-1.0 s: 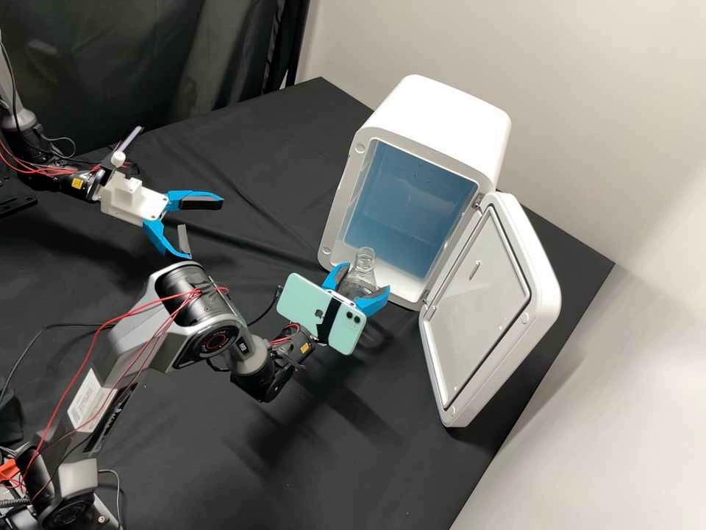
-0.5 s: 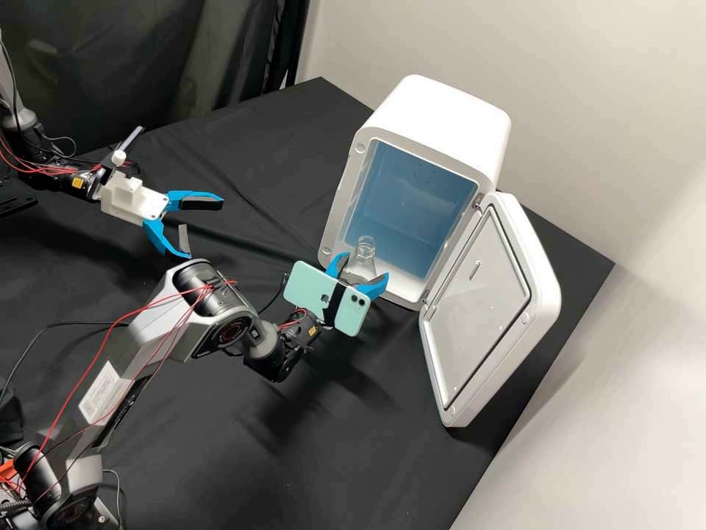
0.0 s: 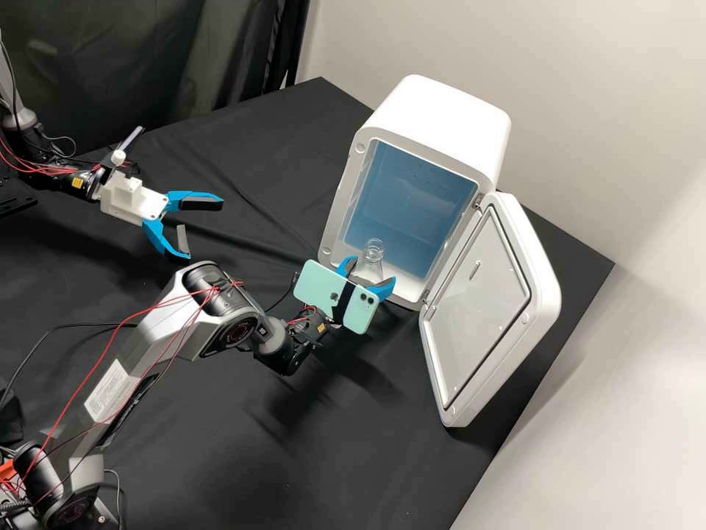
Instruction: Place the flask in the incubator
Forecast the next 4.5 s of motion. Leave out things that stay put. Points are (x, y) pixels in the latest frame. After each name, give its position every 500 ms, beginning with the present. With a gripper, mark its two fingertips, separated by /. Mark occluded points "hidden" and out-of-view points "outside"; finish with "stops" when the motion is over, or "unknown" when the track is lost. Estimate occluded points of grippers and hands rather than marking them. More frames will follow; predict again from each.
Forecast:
clear glass flask: (367, 272) (381, 275) (391, 270) (400, 265) (409, 266) (408, 263) (388, 252) (382, 246) (388, 248) (399, 258)
left gripper: (223, 203)/(190, 257) (223, 199)/(188, 256) (221, 206)/(181, 267) (220, 209)/(178, 271) stops
right gripper: (356, 257)/(395, 278) (371, 260)/(410, 283) (381, 256)/(420, 278) (391, 251)/(430, 274) (398, 251)/(437, 276) (398, 246)/(436, 273) (377, 237)/(413, 261) (369, 231)/(407, 255) (375, 234)/(411, 258) (386, 244)/(421, 269)

